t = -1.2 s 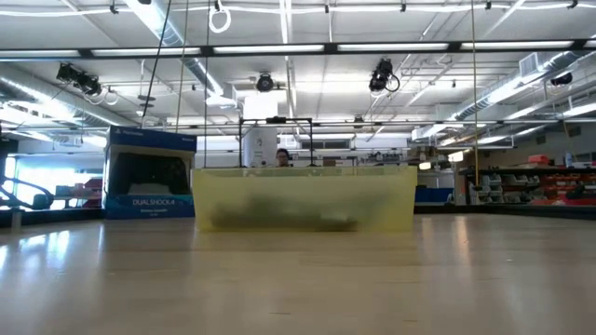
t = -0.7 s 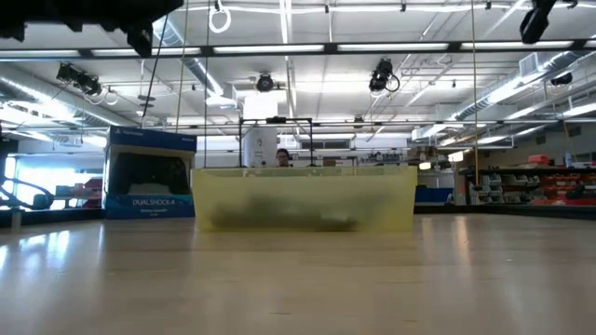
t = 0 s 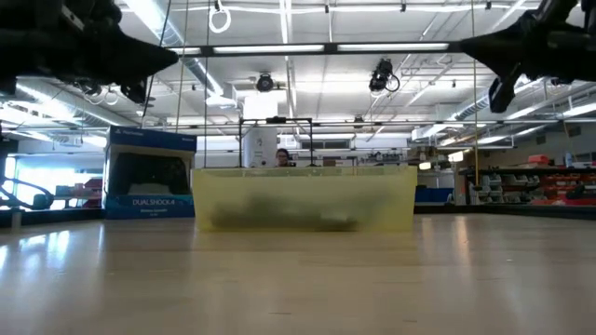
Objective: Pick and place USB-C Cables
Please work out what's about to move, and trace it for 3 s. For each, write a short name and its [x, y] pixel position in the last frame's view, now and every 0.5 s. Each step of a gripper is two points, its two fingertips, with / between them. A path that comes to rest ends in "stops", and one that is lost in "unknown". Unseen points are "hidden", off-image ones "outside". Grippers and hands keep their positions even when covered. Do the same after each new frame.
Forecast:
robot's left gripper: [178, 56]/[177, 54] [171, 91]/[170, 90] stops
robot's right gripper: [459, 44]/[458, 46] [461, 45]/[461, 47] [464, 55]/[463, 56] stops

